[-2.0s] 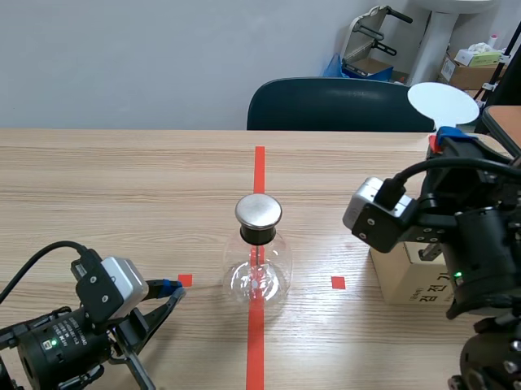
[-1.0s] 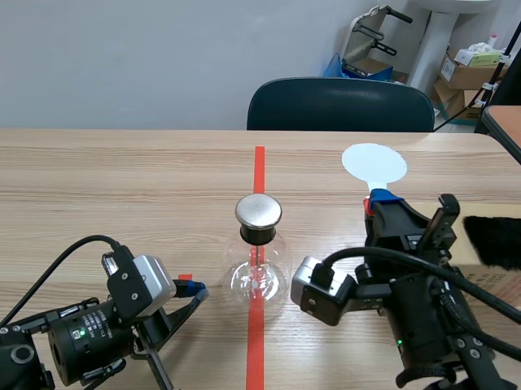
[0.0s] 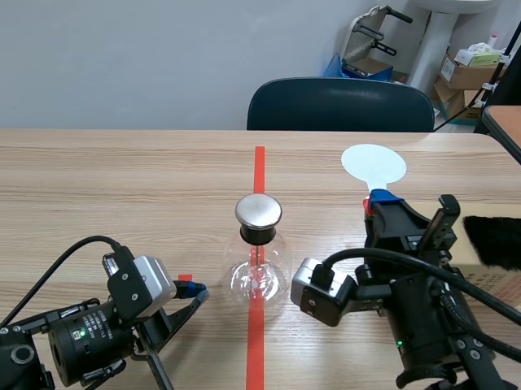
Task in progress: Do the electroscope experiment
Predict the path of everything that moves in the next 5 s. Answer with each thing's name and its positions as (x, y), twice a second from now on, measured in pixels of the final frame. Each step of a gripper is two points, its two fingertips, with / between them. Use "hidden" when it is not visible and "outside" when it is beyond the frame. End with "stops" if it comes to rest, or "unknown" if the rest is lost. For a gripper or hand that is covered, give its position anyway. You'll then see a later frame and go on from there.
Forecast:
white plastic paddle with red tape: (375, 175) (375, 175) (375, 175) (375, 175) (375, 175) (375, 175) (355, 177) (317, 189) (280, 200) (296, 195) (377, 176)
robot's right gripper: (375, 204)/(375, 203) (375, 204)/(375, 203) (375, 204)/(375, 203) (375, 204)/(375, 203) (375, 204)/(375, 203) (375, 204)/(375, 203) (356, 207)/(356, 206) (293, 228)/(293, 227) (275, 239)/(275, 238) (297, 226)/(297, 225) (391, 203)/(391, 202)

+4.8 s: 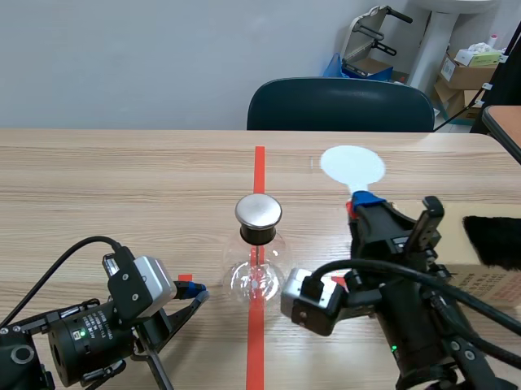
white plastic paddle with red tape: (355, 177) (410, 175) (321, 184) (286, 197) (270, 203) (332, 183) (399, 175) (399, 175) (399, 175) (398, 175) (359, 181)
robot's right gripper: (360, 206)/(360, 205) (406, 203)/(406, 202) (325, 215)/(325, 214) (278, 238)/(278, 237) (276, 239)/(276, 238) (350, 208)/(351, 207) (396, 203)/(396, 202) (396, 203)/(396, 202) (396, 203)/(396, 202) (396, 203)/(396, 202) (356, 207)/(356, 206)

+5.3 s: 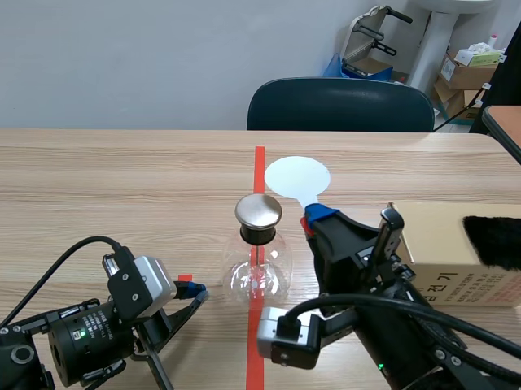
white plastic paddle with red tape: (301, 189) (261, 205) (262, 205) (262, 205) (262, 205) (262, 205) (262, 205) (262, 205) (262, 205) (262, 205) (314, 185)
robot's right gripper: (308, 222)/(308, 221) (280, 237)/(280, 236) (280, 237)/(280, 236) (280, 237)/(280, 236) (280, 237)/(280, 236) (280, 237)/(280, 236) (280, 237)/(280, 236) (280, 237)/(280, 236) (280, 237)/(280, 236) (280, 237)/(280, 236) (328, 214)/(329, 213)

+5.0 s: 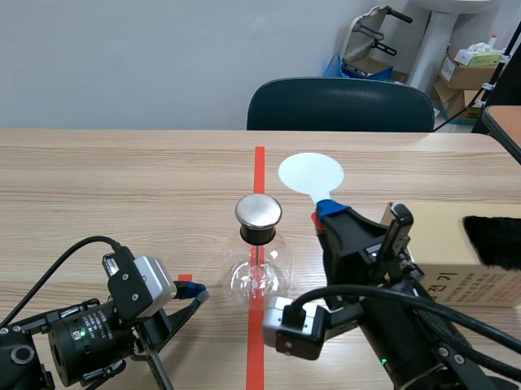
white plastic paddle with red tape: (314, 185) (396, 175) (364, 177) (274, 200) (292, 193) (321, 186) (395, 175) (299, 190) (249, 213) (273, 200) (379, 176)
robot's right gripper: (328, 214)/(329, 213) (394, 203)/(395, 202) (359, 207)/(359, 206) (287, 233)/(287, 232) (276, 240)/(276, 239) (343, 210)/(344, 209) (390, 204)/(390, 202) (304, 224)/(304, 223) (268, 245)/(268, 244) (289, 232)/(289, 231) (379, 204)/(379, 203)

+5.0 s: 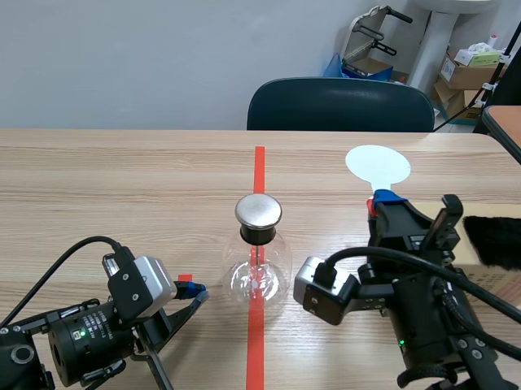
white plastic paddle with red tape: (379, 176) (392, 175) (392, 175) (392, 175) (392, 175) (392, 175) (412, 193) (433, 210) (453, 227) (443, 246) (441, 254)
robot's left gripper: (205, 293)/(205, 293) (205, 293)/(205, 293) (205, 293)/(205, 293) (205, 293)/(205, 293) (205, 293)/(205, 293) (205, 293)/(205, 293) (175, 270)/(195, 306) (158, 284)/(182, 338) (107, 277)/(132, 336) (50, 306)/(73, 381) (40, 338)/outside
robot's right gripper: (379, 204)/(379, 203) (390, 204)/(390, 203) (390, 204)/(390, 203) (390, 204)/(390, 203) (390, 204)/(390, 203) (390, 204)/(390, 203) (385, 203)/(386, 202) (428, 221)/(429, 220) (466, 260)/(467, 259) (449, 286)/(450, 285) (453, 285)/(454, 284)

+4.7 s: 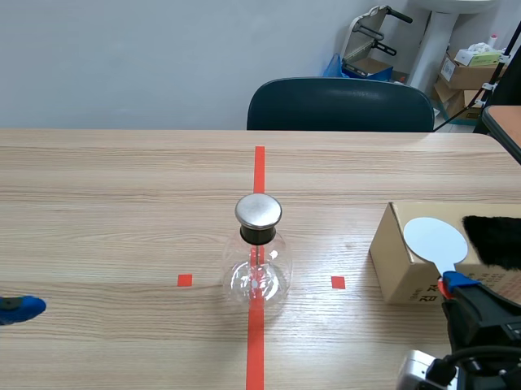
robot's left gripper: (39, 316)/outside (41, 338)/outside (41, 338)/outside (41, 338)/outside (41, 338)/outside (41, 338)/outside (52, 347)/outside (57, 346)/outside stops
robot's right gripper: (448, 286)/(449, 285) (447, 297)/(461, 273) (438, 312)/(470, 254) stops

